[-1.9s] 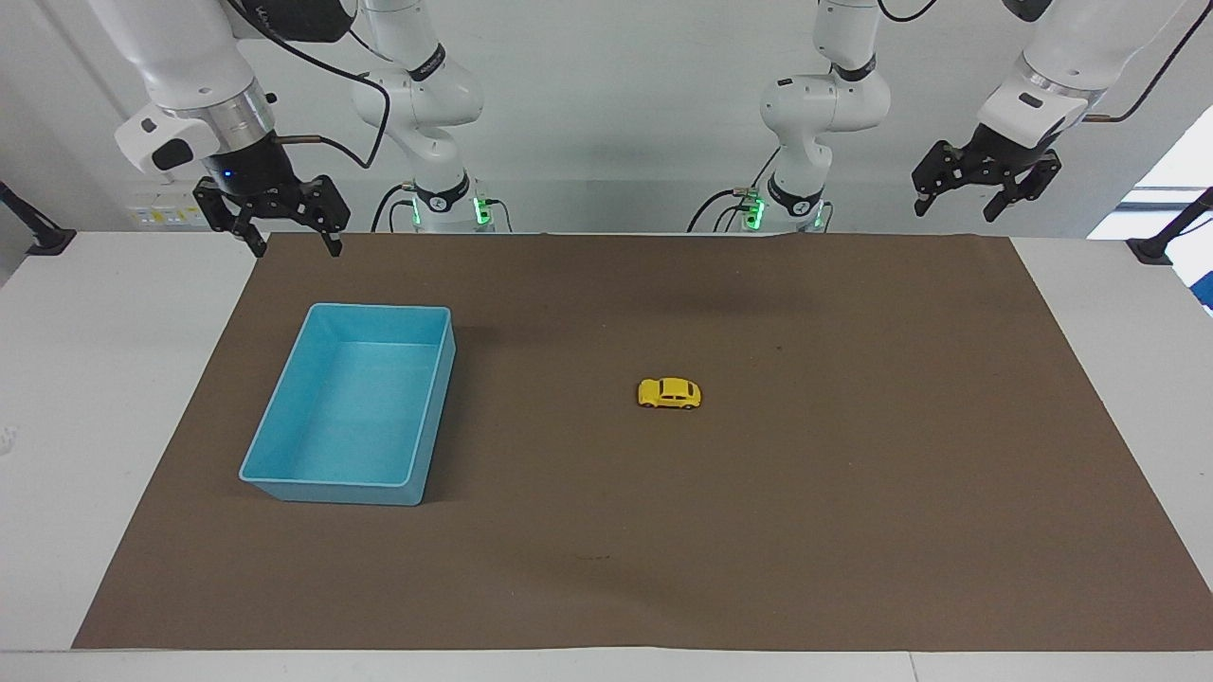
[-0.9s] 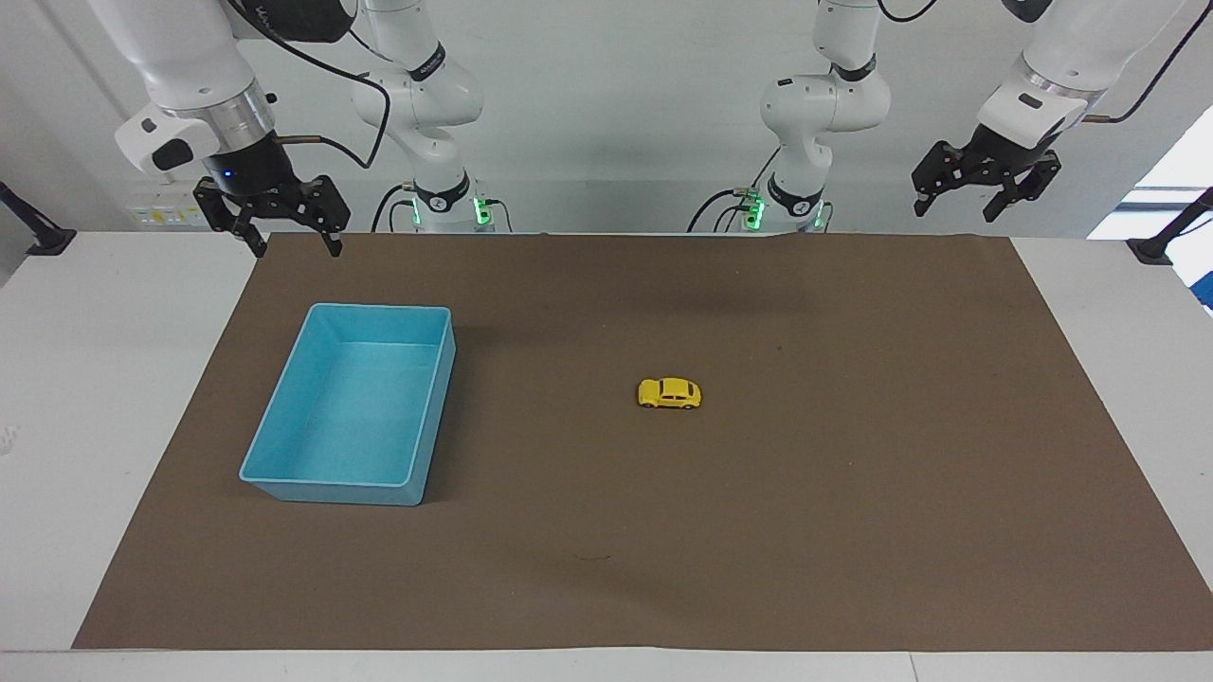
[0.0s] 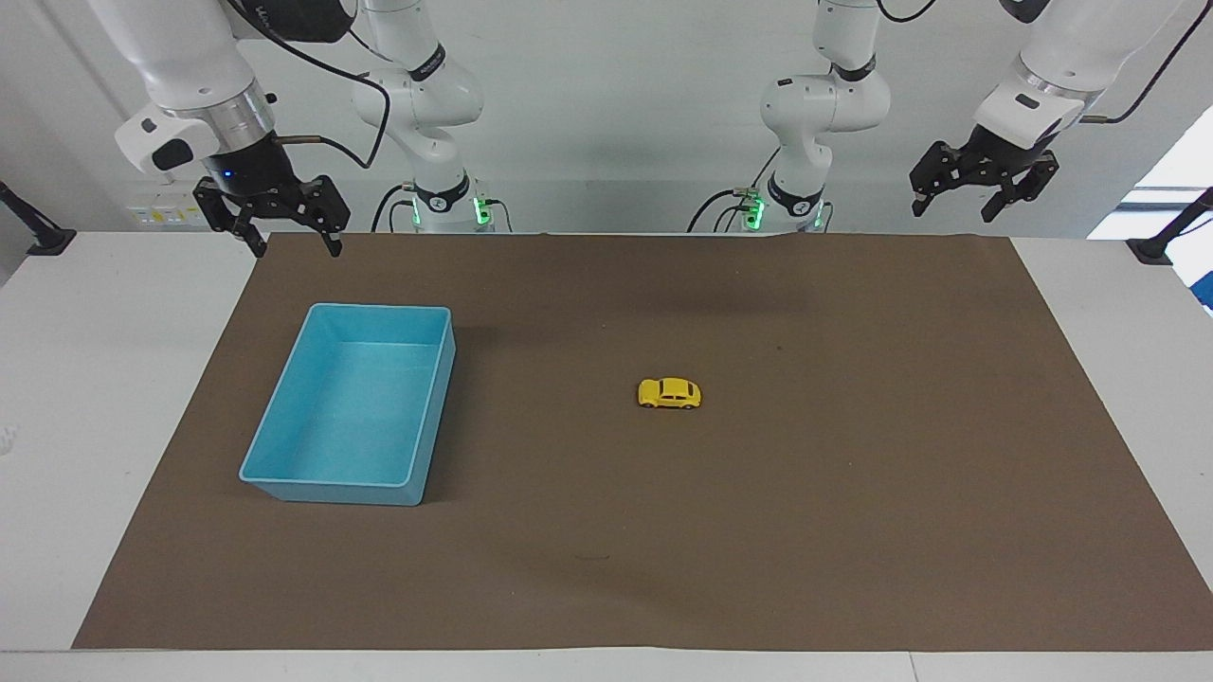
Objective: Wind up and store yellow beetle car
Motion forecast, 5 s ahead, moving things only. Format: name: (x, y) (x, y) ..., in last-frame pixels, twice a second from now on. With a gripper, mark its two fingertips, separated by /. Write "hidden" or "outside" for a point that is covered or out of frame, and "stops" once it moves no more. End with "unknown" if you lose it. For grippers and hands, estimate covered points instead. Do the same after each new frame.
robot's left gripper: (922, 211)/(986, 215) (922, 212)/(986, 217) (920, 223)/(983, 223) (877, 255)/(934, 245) (825, 295)/(866, 272) (762, 342)/(777, 302) (716, 382)/(710, 336) (680, 396)/(672, 351) (673, 406)/(661, 362) stops

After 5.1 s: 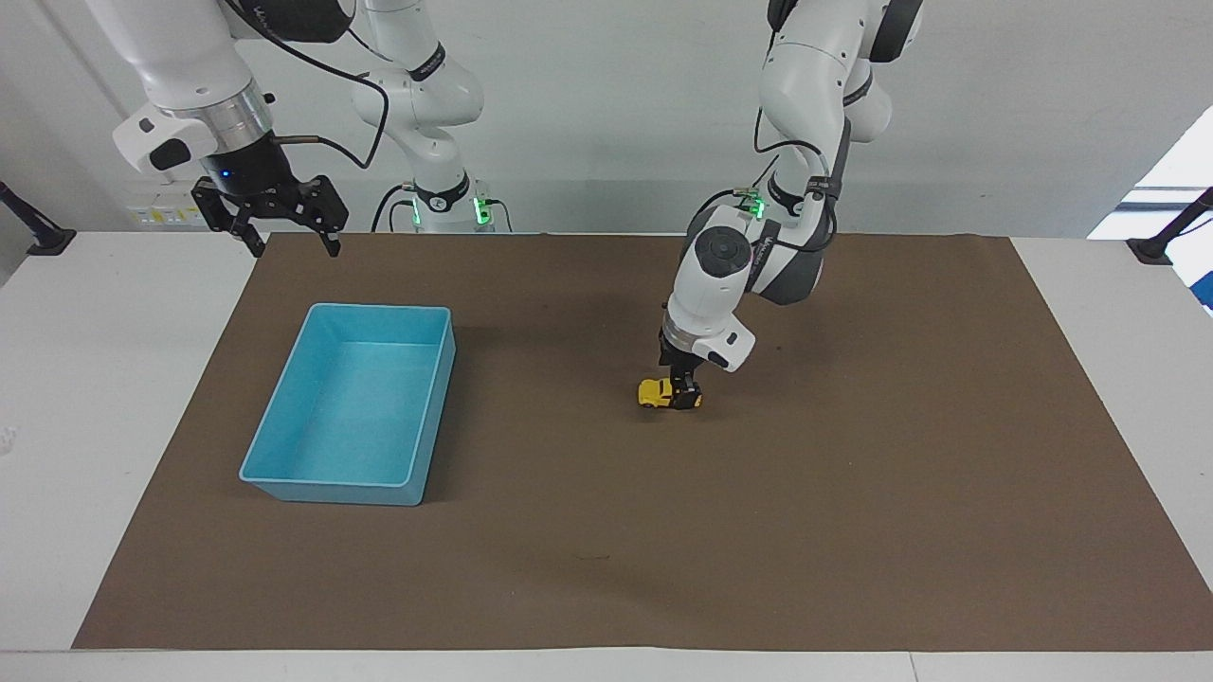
yellow beetle toy car: (669, 392) (669, 392) (669, 392) (681, 395) (720, 402) (739, 404) (741, 404) (683, 405) (583, 409) (490, 417) (473, 417)
robot's left gripper: (676, 406)/(667, 370) (675, 400)/(670, 382) (675, 401)/(670, 382) (699, 405)/(693, 386) (731, 410)/(723, 391) (749, 411)/(741, 392) (763, 420)/(750, 390) (780, 415)/(759, 370) (782, 416)/(762, 370) (791, 417)/(778, 369) (842, 384)/(836, 338)

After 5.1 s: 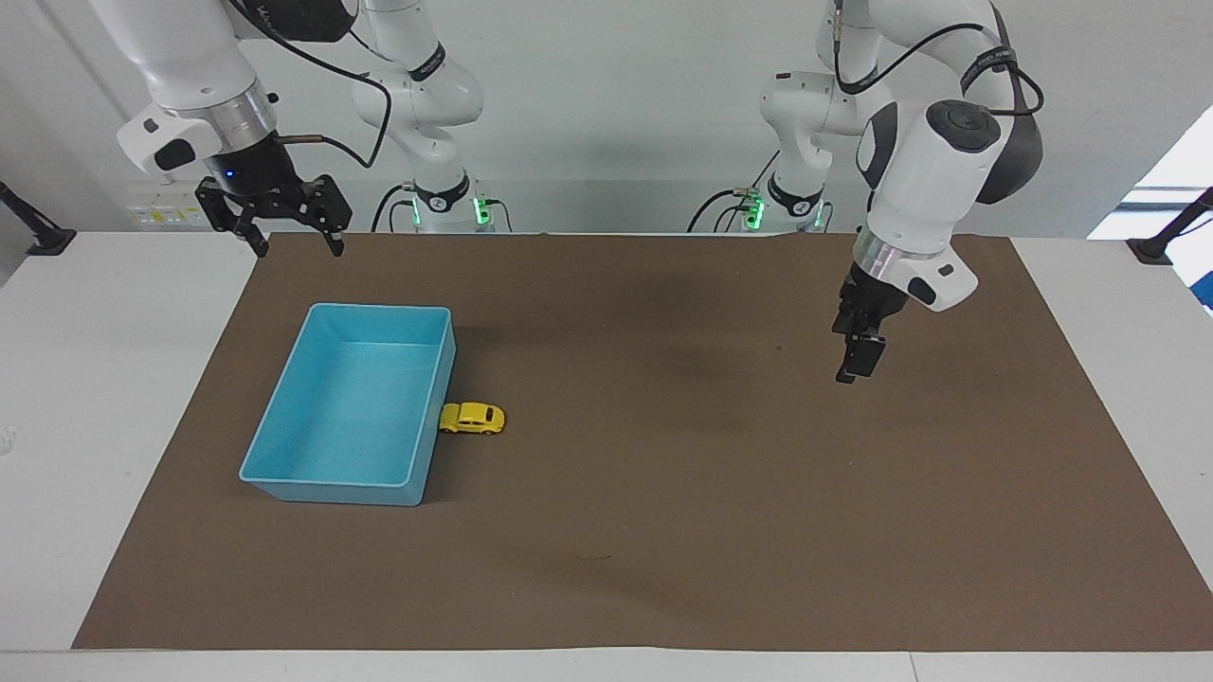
robot's left gripper: (847, 379)/(842, 333) (869, 346)/(880, 304) (875, 335)/(904, 303) (899, 314)/(947, 297) (930, 280)/(991, 280) (936, 237)/(1004, 239) stops
robot's right gripper: (265, 251)/(336, 251) (288, 255)/(360, 246) (294, 259)/(365, 240) (312, 269)/(378, 238) (327, 275)/(383, 236) (364, 300)/(404, 254) (386, 325)/(416, 276) (412, 346)/(435, 297) (424, 370)/(442, 320) (443, 395)/(458, 345) (449, 412)/(462, 363)

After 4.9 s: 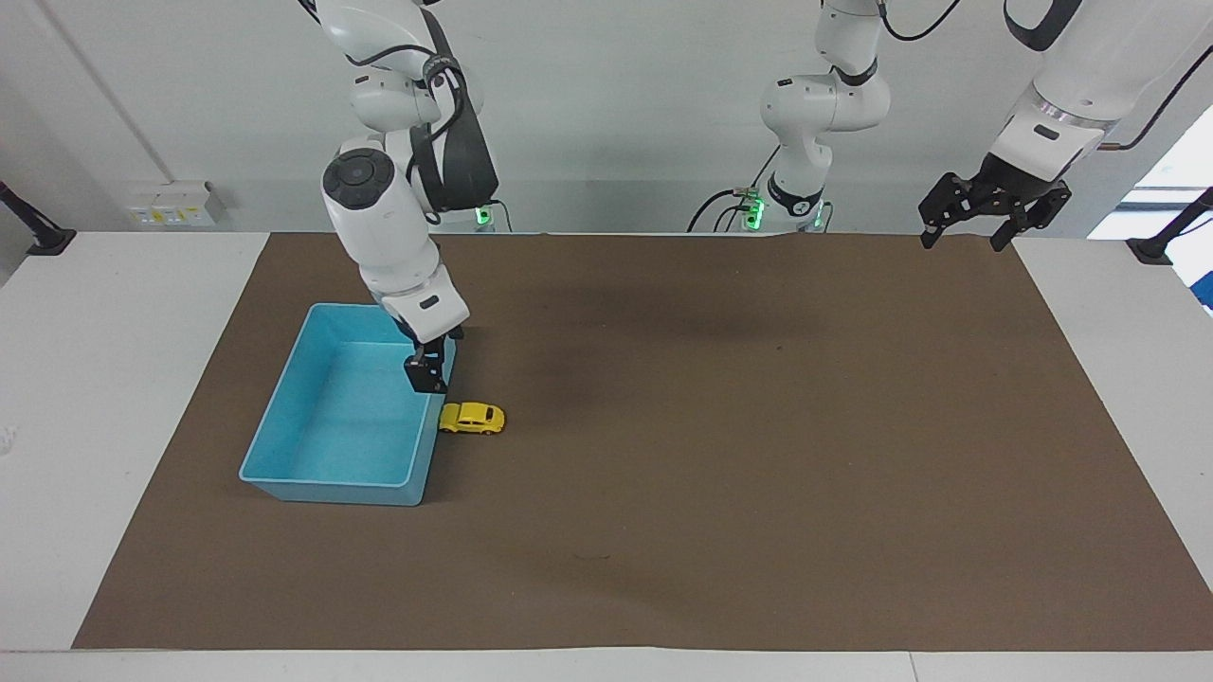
yellow beetle toy car: (472, 417) (472, 417) (472, 417) (472, 417) (472, 417) (472, 417) (472, 419) (477, 421) (485, 422) (487, 409) (459, 386)
robot's right gripper: (447, 408)/(461, 359) (456, 421)/(468, 372) (462, 428)/(471, 380) (467, 440)/(475, 393) (469, 441)/(477, 396) (475, 437)/(481, 399) (478, 431)/(481, 407) (483, 430)/(486, 408) (492, 432)/(496, 409) (491, 414)/(495, 391) (432, 395)/(438, 371)

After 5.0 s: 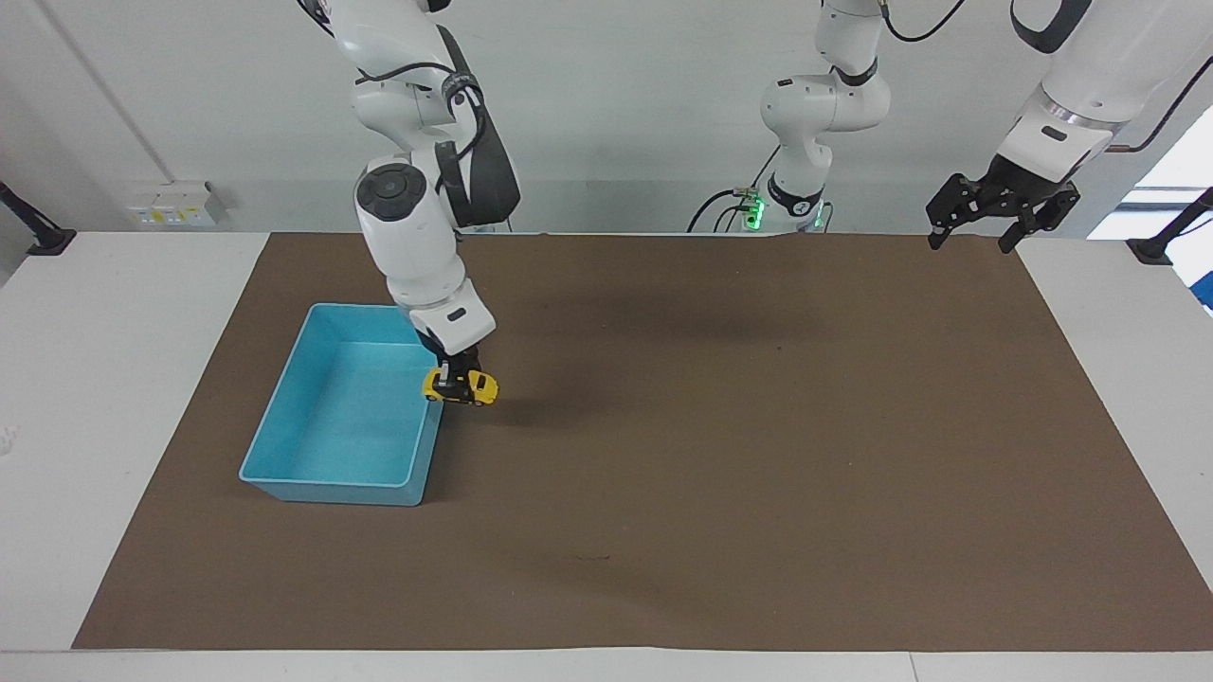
yellow beetle toy car: (461, 386) (377, 381) (381, 377) (373, 381) (375, 389) stops
robot's right gripper: (433, 395)/(440, 371) (381, 392)/(388, 369) (383, 386)/(389, 365) (376, 392)/(382, 371) (380, 398)/(385, 378) (378, 403)/(382, 383) (380, 404)/(384, 384) (376, 412)/(384, 372) (368, 409)/(378, 364) (347, 403)/(364, 355) (331, 384)/(357, 335)

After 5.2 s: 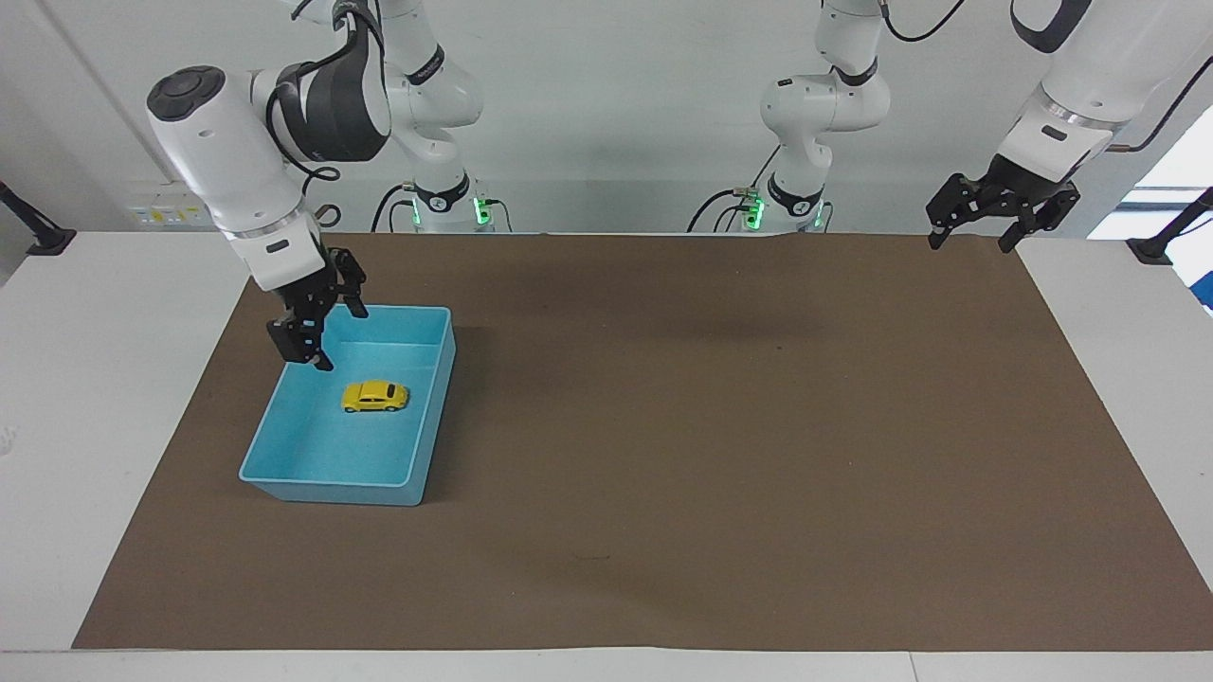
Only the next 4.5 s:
robot's right gripper: (327, 368)/(358, 320) (309, 341)/(355, 296) (282, 320)/(345, 284) (270, 290)/(339, 264) (268, 267)/(337, 251) (270, 246)/(338, 238) (257, 223)/(325, 223) stops

